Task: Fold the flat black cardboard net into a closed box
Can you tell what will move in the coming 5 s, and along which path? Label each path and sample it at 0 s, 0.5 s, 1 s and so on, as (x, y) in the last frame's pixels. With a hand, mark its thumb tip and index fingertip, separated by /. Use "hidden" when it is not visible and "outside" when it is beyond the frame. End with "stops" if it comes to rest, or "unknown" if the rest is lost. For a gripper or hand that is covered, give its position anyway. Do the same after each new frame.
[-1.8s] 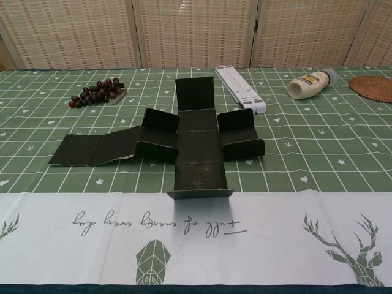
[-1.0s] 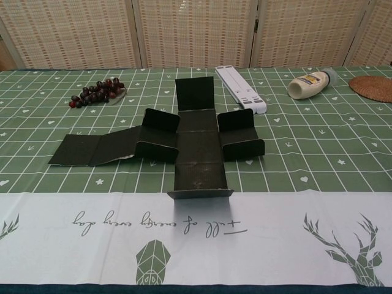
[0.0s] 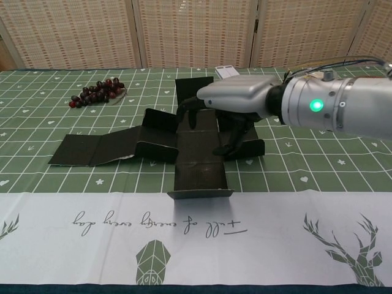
black cardboard box net: (181, 145) (181, 145) (171, 150) (171, 157) (181, 159) (178, 159) (178, 159) (222, 156) (255, 153) stops
right robot hand: (214, 153)/(179, 120) (184, 157)/(155, 131) (161, 159)/(140, 141) (174, 152)/(161, 141) (198, 142)/(175, 118) (182, 136)/(148, 98) (149, 138)/(119, 121) (193, 141)/(161, 131) (228, 137)/(196, 120) (218, 118)/(193, 92) (209, 95)/(190, 78)

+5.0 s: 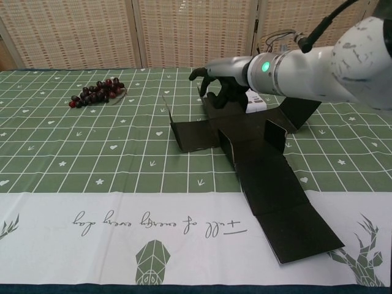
black cardboard box net: (255, 153) (255, 153) (238, 161) (209, 165) (203, 166) (205, 150) (207, 139) (207, 139) (190, 143) (177, 142) (174, 140)
right robot hand: (209, 95)/(190, 78) (221, 110)/(204, 88) (198, 125)/(180, 105) (157, 132)/(132, 117) (175, 161)/(136, 146) (207, 154)/(166, 142) (230, 150)/(183, 119) (233, 158)/(195, 132) (217, 157)/(191, 135) (209, 152)/(179, 127) (231, 147)/(196, 109)

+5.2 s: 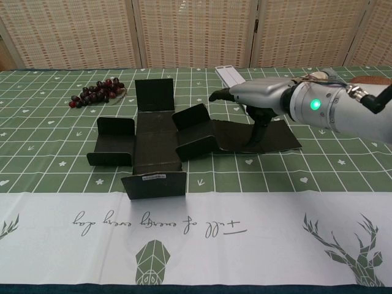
black cardboard box net: (174, 140) (174, 140) (174, 140) (174, 141) (173, 142) (168, 145) (165, 148) (164, 149) (165, 150) (170, 152) (171, 154)
left robot hand: outside outside outside outside outside (28, 148)/(52, 92) (64, 157)/(91, 97) (75, 166)/(100, 106) (92, 164)/(112, 102) (112, 156)/(122, 94) (121, 159)/(125, 97)
right robot hand: (246, 146)/(210, 99) (246, 157)/(218, 111) (240, 158)/(217, 116) (236, 157)/(214, 117) (231, 151)/(211, 113) (224, 150)/(203, 111) (220, 150)/(199, 108) (219, 151)/(198, 108) (218, 151)/(196, 109) (216, 152)/(192, 110) (214, 152)/(185, 110)

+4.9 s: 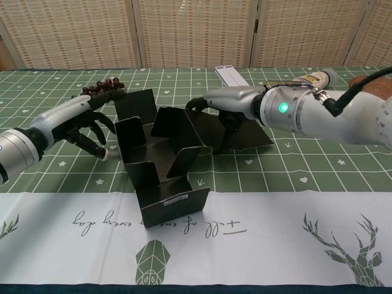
black cardboard box net: (171, 153) (170, 157) (169, 161) (167, 164) (167, 169) (162, 168) (161, 163) (158, 159) (160, 155) (158, 155) (155, 154)
left robot hand: (120, 157)/(125, 94) (123, 168)/(127, 108) (126, 169)/(130, 107) (126, 175)/(137, 111) (130, 182)/(144, 122) (133, 190)/(142, 129) (134, 190)/(140, 133) (135, 185)/(138, 134) (135, 181)/(137, 132) (131, 180)/(135, 131) (128, 178)/(132, 130)
right robot hand: (214, 153)/(187, 110) (214, 149)/(176, 110) (216, 148)/(169, 115) (213, 147)/(162, 117) (213, 151)/(156, 124) (201, 146)/(141, 124) (192, 138)/(132, 120) (190, 132)/(121, 104) (184, 125)/(121, 95) (184, 126)/(124, 89) (183, 127)/(127, 88)

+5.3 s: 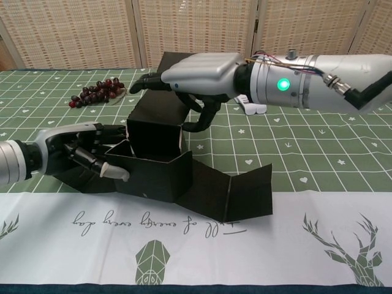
black cardboard box net: (154, 153) (147, 145) (122, 116) (93, 81) (82, 56) (84, 66) (94, 88) (107, 118) (118, 150) (120, 158) (121, 159)
left robot hand: (127, 177)/(131, 129) (121, 169)/(123, 124) (97, 139)/(98, 102) (69, 95)/(67, 72) (57, 64)/(54, 53) (55, 80)/(52, 61) (61, 106)/(66, 73) (75, 139)/(85, 94) (94, 176)/(108, 124) (100, 184)/(115, 133) (102, 186)/(116, 134)
right robot hand: (183, 127)/(130, 92) (205, 138)/(141, 88) (219, 105)/(168, 36) (236, 84)/(207, 0) (204, 87)/(178, 0) (167, 77)/(141, 0) (148, 86)/(107, 0) (141, 125)/(73, 42) (155, 158)/(83, 97) (157, 170)/(100, 134) (156, 171)/(106, 148)

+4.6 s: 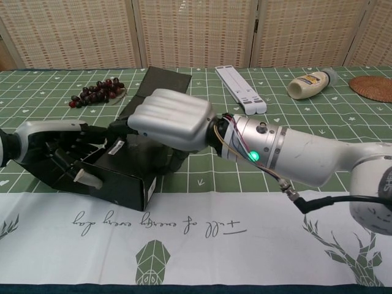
black cardboard box net: (121, 159) (121, 159) (122, 159) (123, 159) (123, 159) (123, 158) (123, 158) (122, 157) (119, 157) (113, 156) (110, 157)
left robot hand: (101, 185)/(115, 134) (102, 186)/(116, 134) (103, 186)/(117, 134) (104, 186)/(117, 135) (103, 186)/(117, 135) (104, 186)/(117, 135) (103, 185)/(114, 132) (88, 176)/(104, 118) (68, 163)/(91, 102) (52, 154)/(75, 92) (49, 150)/(72, 88)
right robot hand: (157, 171)/(104, 141) (156, 171)/(107, 150) (156, 174)/(114, 156) (155, 177)/(121, 160) (154, 177)/(126, 159) (158, 171)/(111, 145) (163, 159)/(105, 127) (188, 149)/(141, 114) (198, 149)/(162, 113) (170, 142)/(139, 109) (171, 155)/(145, 113)

